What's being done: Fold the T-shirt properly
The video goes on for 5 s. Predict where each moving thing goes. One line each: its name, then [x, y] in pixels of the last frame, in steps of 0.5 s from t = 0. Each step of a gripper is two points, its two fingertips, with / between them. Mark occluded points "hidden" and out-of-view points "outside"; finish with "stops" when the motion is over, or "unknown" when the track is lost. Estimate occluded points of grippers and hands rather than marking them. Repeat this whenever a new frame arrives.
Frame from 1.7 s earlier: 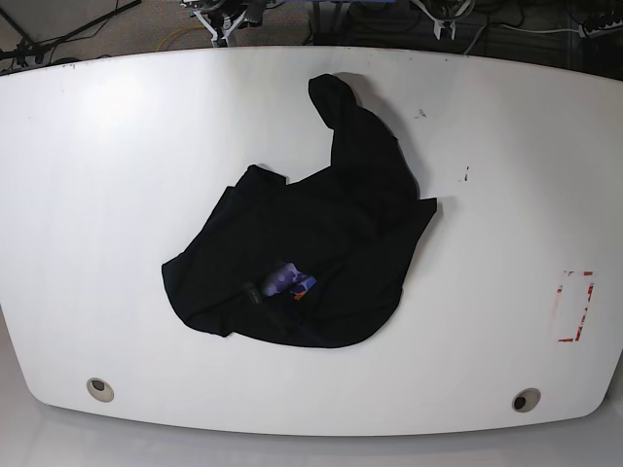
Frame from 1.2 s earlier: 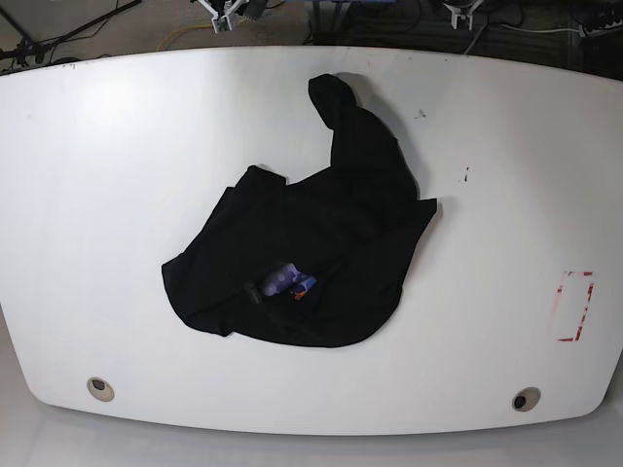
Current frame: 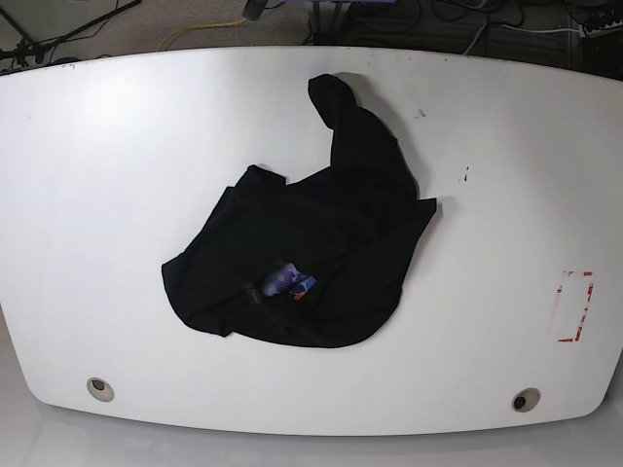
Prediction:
black printed T-shirt: [310, 243] [310, 243] [310, 243] [310, 243] [310, 243] [310, 243] [319, 241] [335, 237] [344, 232] [353, 227] [362, 222]
robot's left gripper: outside [516, 32]/[492, 28] [476, 58]/[429, 48] [416, 91]/[371, 71] [370, 127]/[328, 100] [361, 125]/[342, 111] [378, 125]/[375, 124] [451, 126]/[448, 125] [501, 137]/[498, 136] [507, 140]/[504, 140] [507, 149]/[505, 148]
robot's right gripper: outside [214, 46]/[198, 49] [232, 101]/[202, 110] [243, 127]/[214, 139] [238, 140]/[210, 151] [237, 149]/[208, 160] [234, 183]/[204, 194] [214, 256]/[185, 265] [198, 254]/[174, 252] [211, 239]/[189, 235] [226, 233]/[207, 230]

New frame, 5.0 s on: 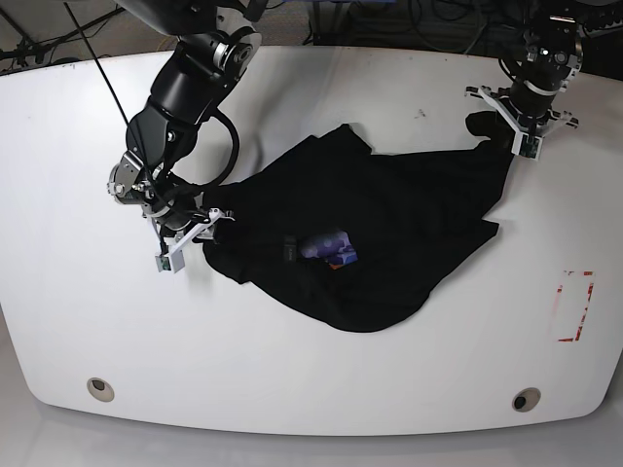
black printed T-shirt: [362, 222] [360, 211] [345, 200] [335, 214] [382, 299] [375, 409] [343, 367] [329, 320] [330, 275] [335, 236] [345, 208]
robot's left gripper: [507, 149]/[505, 148] [509, 151]/[506, 150] [544, 172]/[542, 172] [555, 248]/[552, 248] [571, 358]/[567, 358] outside outside/[620, 437] [572, 285]/[569, 284] [536, 184]/[534, 183] [545, 128]/[543, 127] [567, 106]/[565, 105]
robot's right gripper: [226, 233]/[207, 230] [224, 212]/[223, 212] [170, 188]/[168, 189] [150, 272]/[148, 272] [154, 371]/[153, 371] outside outside [131, 309]/[129, 309] [142, 203]/[140, 203] [144, 141]/[143, 141] [161, 104]/[159, 104]

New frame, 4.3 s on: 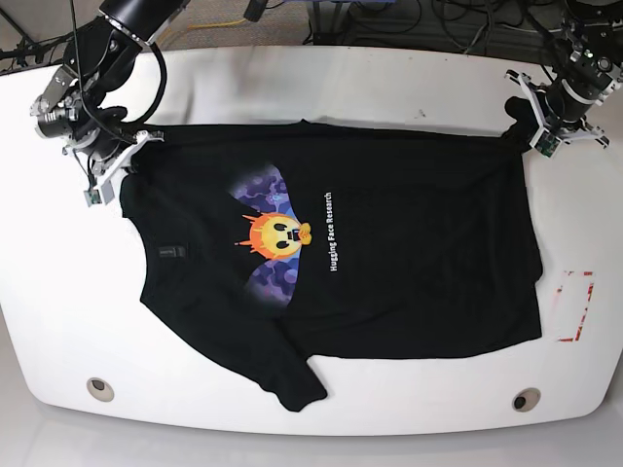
black printed T-shirt: [331, 247] [341, 219] [346, 200] [345, 196] [347, 195] [350, 197] [351, 196] stops
robot's left gripper: [536, 148]/[534, 147] [559, 113]/[557, 112] [566, 100]/[564, 99] [570, 96]/[544, 84] [584, 146]/[559, 138] [611, 150]/[587, 143] [602, 159]/[578, 154] [605, 178]/[581, 173] [616, 229]/[588, 230] [587, 257]/[556, 265] [573, 271]/[545, 283]
robot's right gripper: [139, 170]/[137, 170] [156, 115]/[154, 115] [161, 100]/[159, 100] [170, 111]/[132, 113] [153, 194]/[115, 192] [158, 271]/[125, 266] [186, 286]/[157, 277] [217, 290]/[190, 282] [210, 277]/[208, 277] stops

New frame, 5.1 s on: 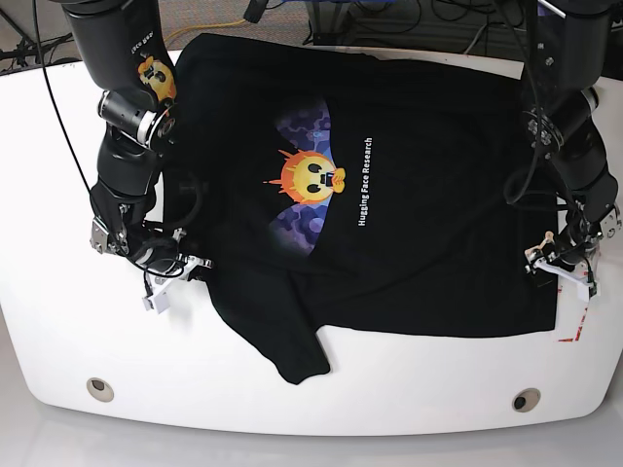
black printed T-shirt: [356, 196] [354, 196] [345, 200] [352, 246] [360, 370] [351, 389] [336, 316] [337, 265] [341, 253] [340, 233] [339, 221]
robot's left gripper: [567, 274]/[539, 286] [541, 281]/[533, 284] [533, 284]/[532, 284] [568, 330]/[567, 330] outside outside [598, 307]/[597, 307] [574, 228]/[573, 228] [573, 194]/[572, 194] [575, 164]/[574, 164] [603, 153]/[570, 145]
robot's right gripper: [209, 276]/[208, 276] [206, 278]/[204, 277] [186, 289]/[184, 289] [165, 362]/[163, 362] outside outside [116, 322]/[114, 322] [147, 220]/[145, 220] [153, 174]/[151, 174] [149, 146]/[147, 147] [150, 137]/[106, 149]

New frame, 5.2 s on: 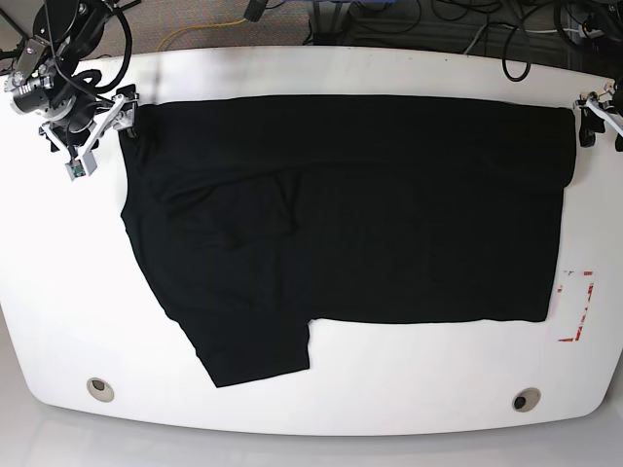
black printed T-shirt: [339, 219] [339, 219] [340, 208] [351, 188] [366, 182] [366, 182] [366, 182] [366, 182] [366, 188] stops
robot's left gripper: [620, 156]/[590, 152] [576, 155]/[546, 150] [584, 138]/[555, 133] [599, 119]/[570, 116] [621, 147]/[591, 144] [613, 161]/[581, 157] [613, 161]/[582, 156] [613, 161]/[582, 156] [613, 161]/[582, 156] [616, 174]/[584, 170] [614, 184]/[582, 180]
robot's right gripper: [137, 138]/[97, 148] [131, 137]/[111, 139] [130, 125]/[127, 125] [126, 113]/[116, 114] [133, 135]/[99, 141] [215, 177]/[182, 187] [235, 184]/[219, 189] [225, 211]/[224, 212] [210, 229]/[197, 233] [185, 268]/[153, 273] [182, 301]/[157, 296]

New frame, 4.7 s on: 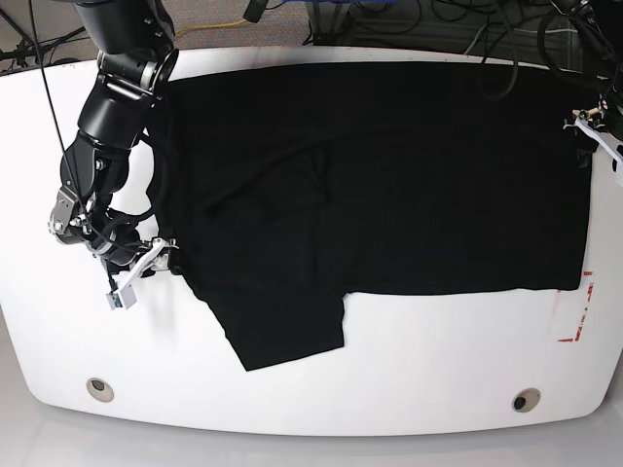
black printed T-shirt: [366, 188] [366, 188] [366, 188] [367, 188] [368, 187] [367, 187] [364, 188] [359, 197] [355, 198] [355, 177] [355, 159]
robot's left gripper: [616, 176]/[584, 172] [614, 183]/[582, 179] [619, 200]/[587, 197] outside/[601, 255] [608, 250]/[578, 266] [587, 259]/[556, 274] [566, 264]/[559, 267] [561, 297]/[559, 297] [552, 288]/[550, 288] [555, 259]/[554, 259] [570, 228]/[568, 228]
robot's right gripper: [184, 277]/[155, 278] [192, 303]/[166, 299] [224, 299]/[199, 294] [224, 298]/[219, 298] [232, 295]/[227, 294] [227, 295]/[223, 294] [215, 306]/[214, 306] [190, 311]/[189, 311] [156, 305]/[155, 306] [152, 245]/[150, 246] [157, 189]/[156, 190]

